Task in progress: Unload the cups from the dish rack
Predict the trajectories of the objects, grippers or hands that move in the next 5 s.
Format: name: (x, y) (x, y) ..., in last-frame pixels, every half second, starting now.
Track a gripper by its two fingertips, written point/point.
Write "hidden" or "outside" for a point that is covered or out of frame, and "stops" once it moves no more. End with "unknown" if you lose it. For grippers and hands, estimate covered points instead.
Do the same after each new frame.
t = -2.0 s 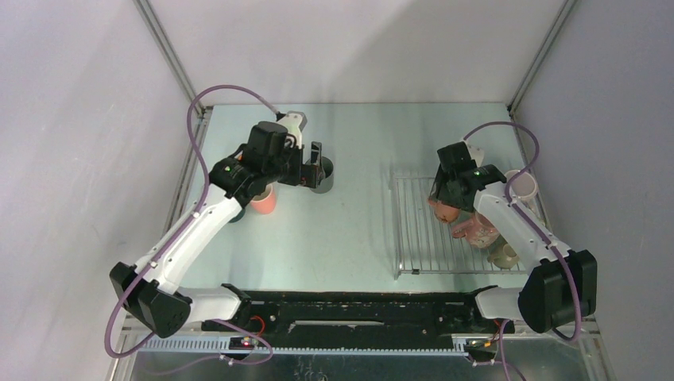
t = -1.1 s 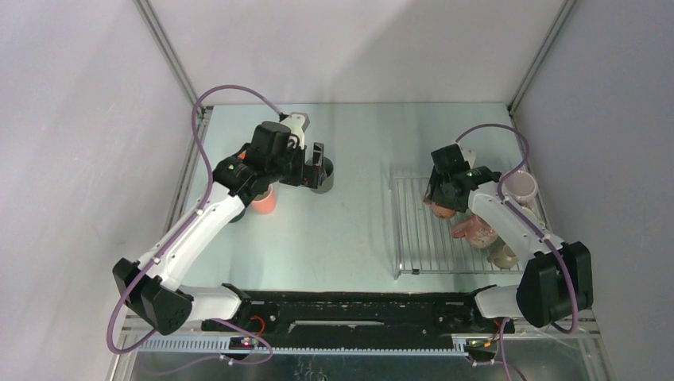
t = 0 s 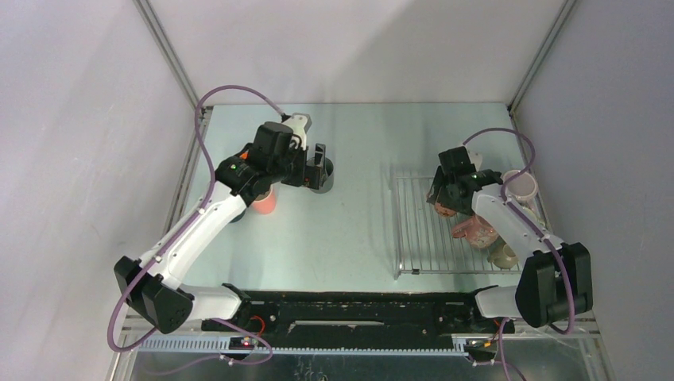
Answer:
small salmon-pink mug: (444, 204) (443, 202) (441, 199) (441, 198) (441, 197) (440, 195) (437, 195) (432, 193) (418, 185) (398, 172) (384, 163)
robot's left gripper: (297, 171)/(326, 177) (298, 172)/(327, 178) (300, 174)/(329, 180) (301, 175)/(330, 181) (303, 178)/(332, 185) (304, 180)/(333, 187) (305, 181)/(334, 188) (311, 179)/(339, 185) (334, 184)/(358, 185) (356, 169)/(373, 168) (364, 167)/(374, 166)
robot's right gripper: (436, 201)/(460, 209) (438, 199)/(460, 205) (433, 194)/(455, 200) (432, 191)/(457, 198) (434, 188)/(459, 194) (436, 187)/(456, 192) (434, 187)/(453, 192) (428, 188)/(447, 192) (417, 175)/(436, 181) (393, 164)/(407, 172) (380, 155)/(391, 166)

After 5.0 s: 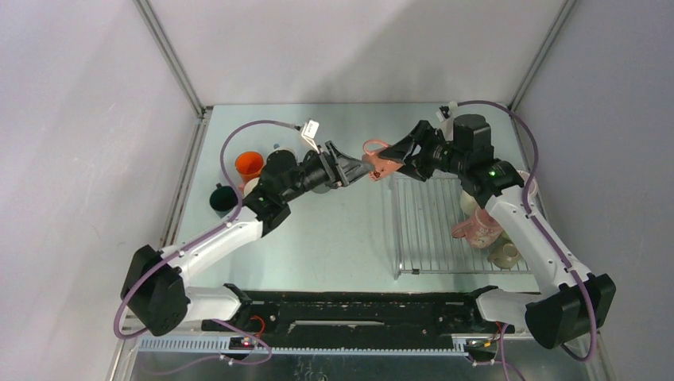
small salmon-pink mug: (384, 163) (375, 160) (372, 159) (365, 160) (343, 163) (320, 178) (305, 191) (293, 203) (289, 206) stops
robot's left gripper: (364, 167)/(374, 166) (371, 162)/(375, 162) (374, 160)/(374, 160) (369, 163)/(369, 163) (345, 167)/(346, 167) (325, 189)/(326, 189) (310, 204)/(310, 204) (304, 206)/(304, 206) (298, 210)/(299, 210) (296, 205)/(304, 205) (289, 196)/(307, 196)
robot's right gripper: (381, 155)/(391, 166) (371, 149)/(379, 161) (368, 147)/(374, 161) (369, 151)/(378, 169) (373, 160)/(386, 176) (382, 167)/(399, 180) (395, 179)/(419, 189) (396, 184)/(421, 191) (396, 185)/(422, 192) (397, 185)/(422, 192) (402, 188)/(428, 196)

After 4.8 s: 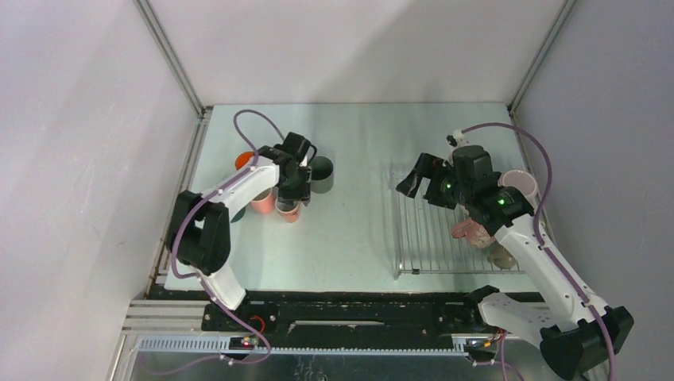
robot's left gripper: (293, 203)/(306, 203) (291, 185)/(318, 186) (310, 182)/(338, 187) (315, 191)/(341, 196) (315, 192)/(341, 198) stops
robot's right gripper: (399, 187)/(425, 194) (416, 192)/(445, 203) (450, 201)/(480, 219) (478, 203)/(505, 227) (484, 200)/(509, 224) (476, 200)/(502, 222) (457, 206)/(479, 231) (444, 209)/(460, 236) (446, 213)/(456, 236) (452, 215)/(461, 235) (457, 222)/(458, 226)

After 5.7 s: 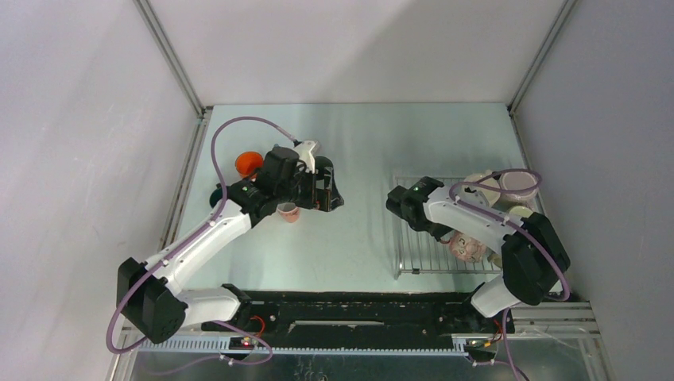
large pink patterned mug: (468, 244) (463, 242) (449, 221) (435, 191) (405, 176) (396, 175) (387, 175) (383, 174) (381, 176) (369, 168) (352, 174)
robot's left gripper: (317, 196)/(343, 201) (317, 196)/(343, 201) (321, 196)/(345, 200) (345, 188)/(369, 200) (358, 176)/(380, 189) (365, 170)/(385, 182) (372, 164)/(384, 171) (375, 166)/(376, 166) (371, 172)/(372, 172) (353, 170)/(354, 170) (341, 172)/(341, 172)
robot's right gripper: (449, 225)/(449, 225) (446, 220)/(446, 220) (432, 198)/(432, 198) (420, 167)/(420, 167) (387, 154)/(387, 154) (374, 152)/(374, 152) (371, 149)/(371, 149) (369, 146)/(369, 146) (370, 133)/(374, 155) (375, 126)/(385, 156) (408, 133)/(428, 155)

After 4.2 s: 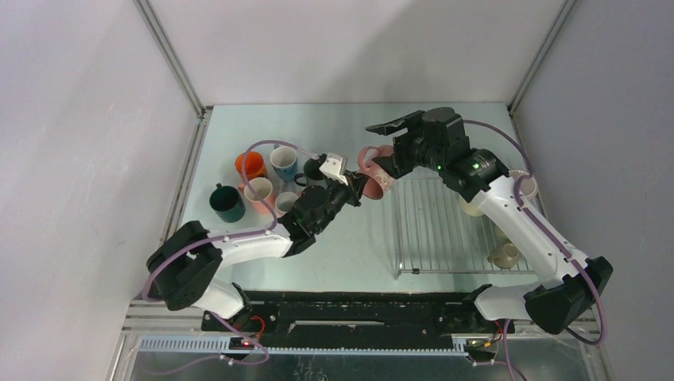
large pink patterned mug: (377, 175) (361, 162) (344, 184) (334, 194) (329, 202) stops
robot's left gripper: (366, 172)/(367, 173) (348, 166)/(348, 166) (331, 187)/(331, 187) (316, 208)/(316, 208) (315, 203)/(315, 203) (309, 197)/(320, 200) (304, 182)/(332, 189) (311, 179)/(338, 188) (330, 197)/(355, 209) (328, 205)/(354, 217) (330, 200)/(356, 212)
robot's right gripper: (370, 129)/(375, 157) (387, 126)/(401, 153) (419, 147)/(443, 165) (415, 179)/(444, 191) (415, 188)/(445, 199) (422, 195)/(451, 208) (439, 189)/(466, 206) (463, 195)/(489, 218) (495, 215)/(514, 245) (503, 235)/(518, 265) (500, 227)/(517, 255)

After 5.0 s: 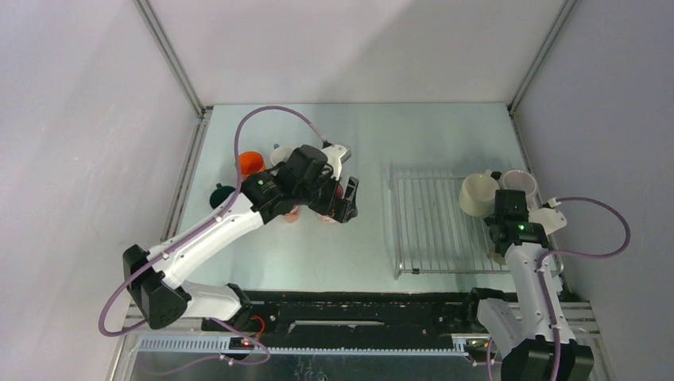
small olive-beige cup: (504, 255) (502, 254) (500, 252) (497, 252) (492, 245) (468, 229) (445, 213) (421, 192) (407, 181) (398, 175) (393, 174)
robot's left gripper: (330, 200)/(356, 213) (331, 199)/(357, 212) (331, 200)/(357, 212) (330, 199)/(357, 212) (333, 196)/(359, 208) (344, 197)/(368, 207) (377, 197)/(397, 204) (383, 192)/(395, 191) (390, 183)/(396, 179) (384, 180)/(388, 175) (387, 173)/(388, 170)
robot's right gripper: (500, 228)/(517, 255) (498, 231)/(516, 257) (500, 235)/(514, 255) (499, 239)/(511, 257) (492, 232)/(506, 250) (466, 216)/(481, 233) (445, 202)/(459, 219) (421, 179)/(433, 196) (405, 167)/(415, 184) (397, 162)/(406, 178) (391, 160)/(399, 176)

